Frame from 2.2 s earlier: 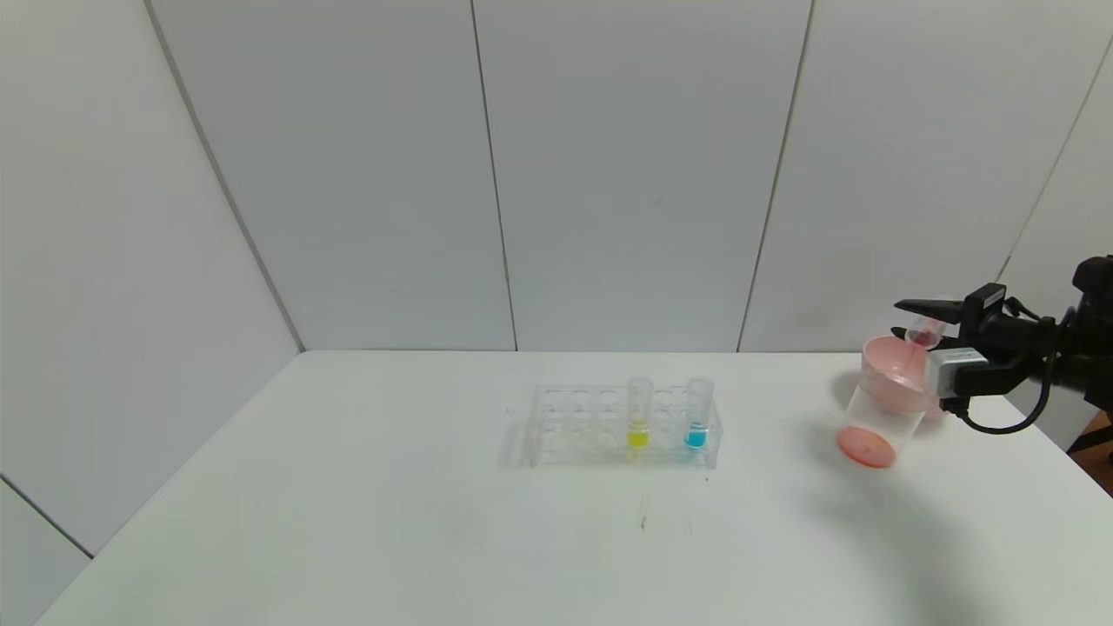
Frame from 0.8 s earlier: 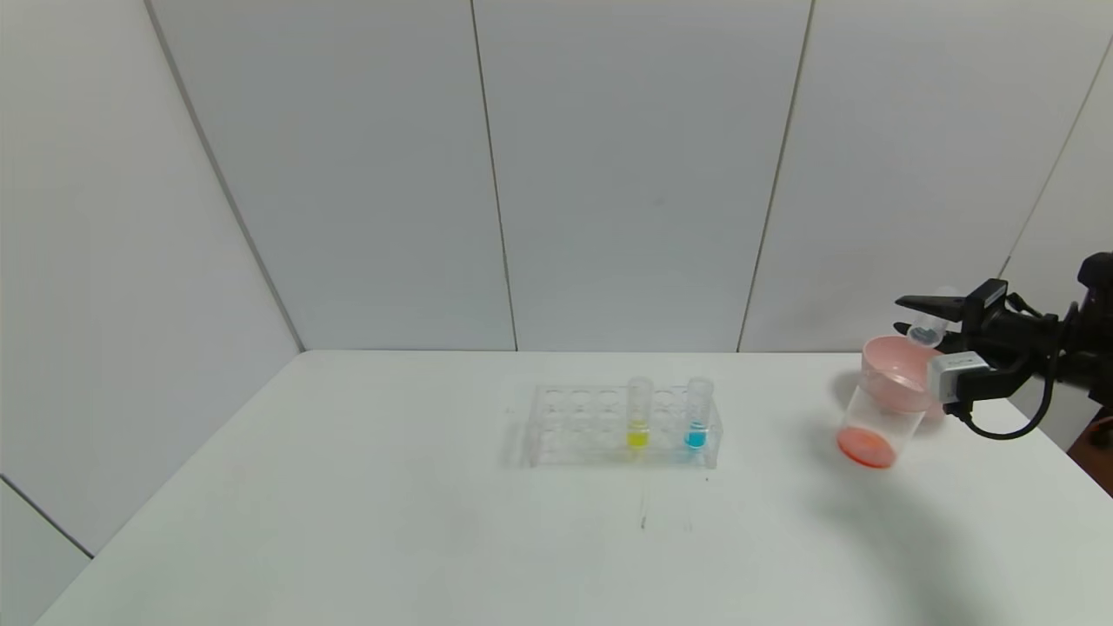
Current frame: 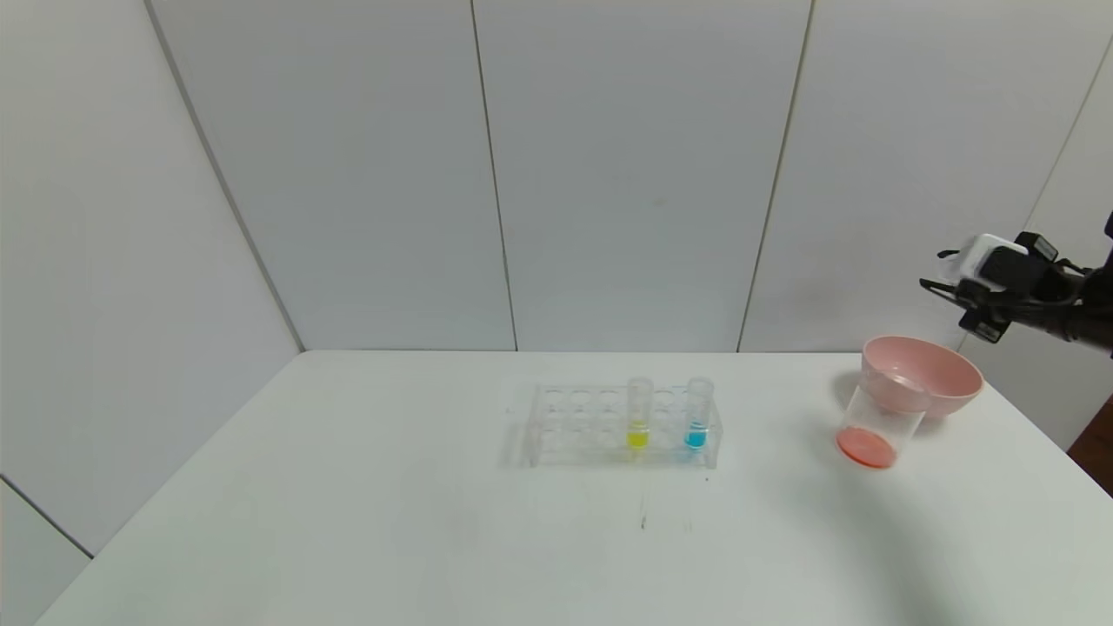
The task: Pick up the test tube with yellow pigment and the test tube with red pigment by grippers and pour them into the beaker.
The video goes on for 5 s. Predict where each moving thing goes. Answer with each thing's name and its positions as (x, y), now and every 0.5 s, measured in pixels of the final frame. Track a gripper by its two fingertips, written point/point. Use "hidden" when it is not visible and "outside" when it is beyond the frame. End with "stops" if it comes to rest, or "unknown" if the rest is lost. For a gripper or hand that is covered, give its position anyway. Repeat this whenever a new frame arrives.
test tube with red pigment: (953, 287) (937, 317) (921, 347) (906, 376) (911, 376) (911, 377) (910, 377) hidden hidden hidden hidden
robot's right gripper: (927, 285)/(942, 263) (951, 275)/(974, 267) (955, 295)/(980, 290) (921, 311)/(964, 305) (913, 307)/(974, 298) (954, 299)/(1032, 298) (969, 344)/(1066, 349) (868, 399)/(965, 395) (748, 405)/(844, 392) (680, 421)/(771, 404) (633, 426)/(719, 412)

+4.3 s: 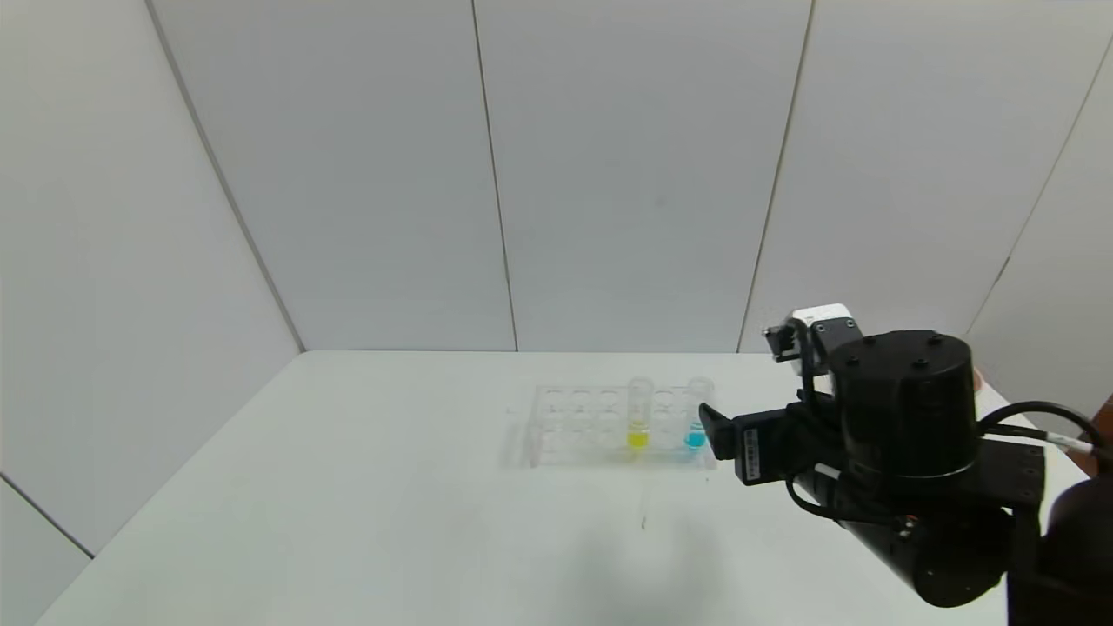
robot's right gripper: (710, 413)/(804, 398) (648, 425)/(735, 407) (621, 424)/(707, 417) (610, 418)/(694, 418) (603, 415)/(683, 415) (606, 406)/(683, 408) (614, 410)/(672, 412) (633, 409)/(652, 410) stops

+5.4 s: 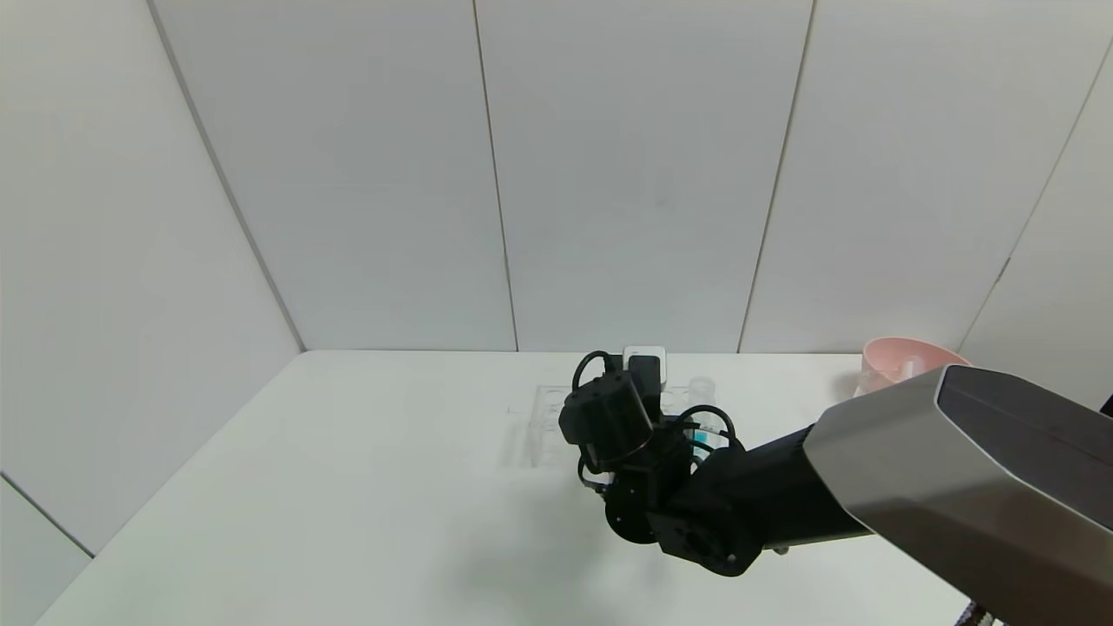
test tube with yellow pigment: hidden hidden hidden hidden hidden (798, 274) (931, 241) (1026, 236) (1083, 240) (1043, 263) (1024, 280)
robot's right gripper: (643, 407)/(663, 408) (650, 391)/(670, 393) (654, 376)/(674, 378) (658, 358)/(680, 359) (687, 309)/(711, 310) (789, 264)/(815, 265) (930, 234)/(957, 236) (1051, 234)/(1078, 236) (1082, 234)/(1109, 232) (1037, 265)/(1062, 260) (1020, 286)/(1044, 280)

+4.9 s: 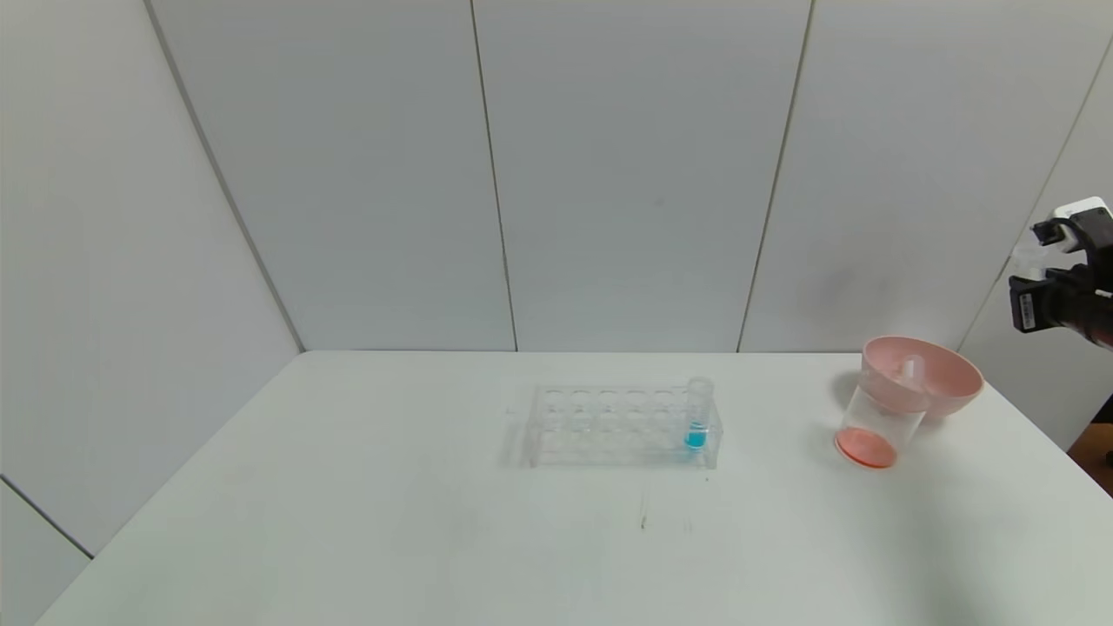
test tube with yellow pigment: (1028, 280) (1001, 284) (978, 286) (980, 278) (982, 274) (976, 295) (972, 307) (967, 311) stops
robot's right gripper: (1022, 285)/(1046, 279) (1007, 290)/(1030, 284) (970, 291)/(990, 283) (973, 284)/(992, 274) (979, 283)/(998, 271) (978, 307)/(994, 292) (972, 320)/(986, 303) (964, 324)/(977, 305) (966, 325)/(978, 306) stops

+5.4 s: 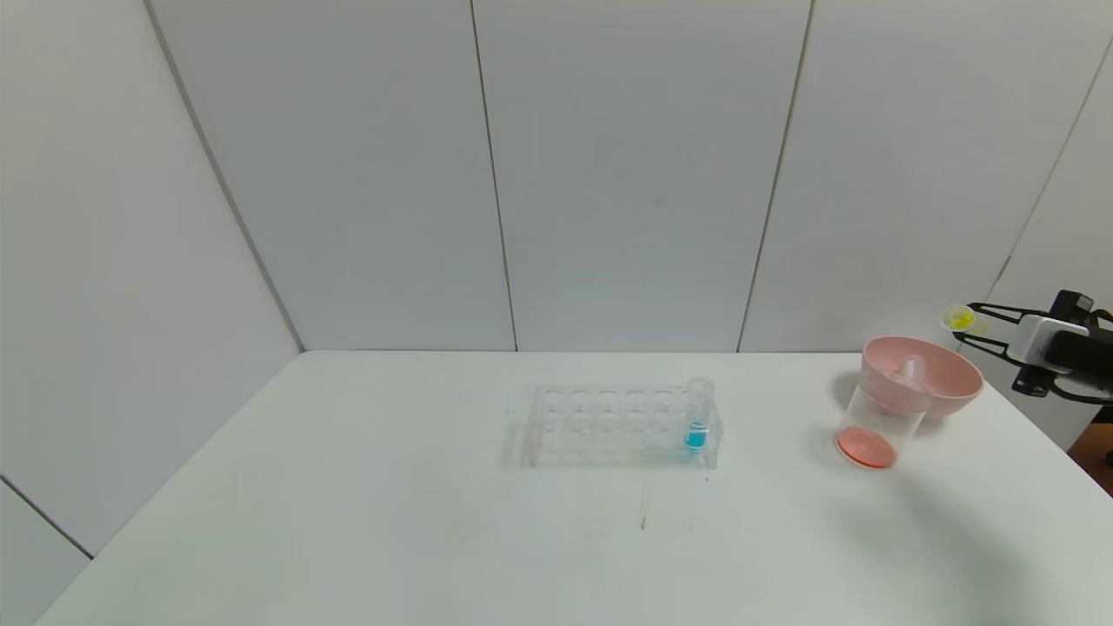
test tube with yellow pigment: (960, 318) (957, 323) (955, 322) (952, 322) (954, 325) (951, 331) (947, 335) (941, 333) stops
robot's right gripper: (962, 335)/(971, 315) (959, 341)/(968, 321) (957, 339)/(966, 319) (954, 338)/(962, 318) (956, 341)/(964, 321) (953, 346)/(959, 327) (950, 346)/(954, 326) (945, 344)/(948, 325) stops

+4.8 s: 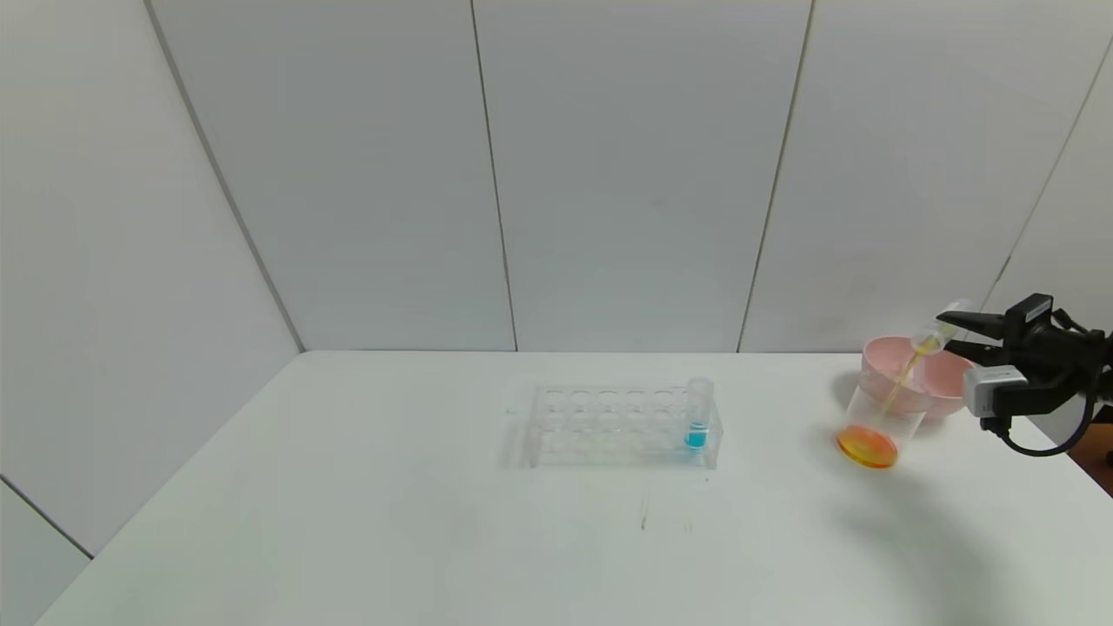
test tube with yellow pigment: (941, 327) (941, 323) (941, 322) (951, 313) (951, 318) (937, 342) (922, 366) (915, 379) stops
robot's right gripper: (946, 341)/(946, 323) (945, 338)/(944, 321) (946, 337)/(946, 318) (956, 320)/(969, 303) (957, 284)/(974, 281) (946, 300)/(964, 298) (927, 312)/(970, 307) (959, 282)/(1025, 275) outside outside outside

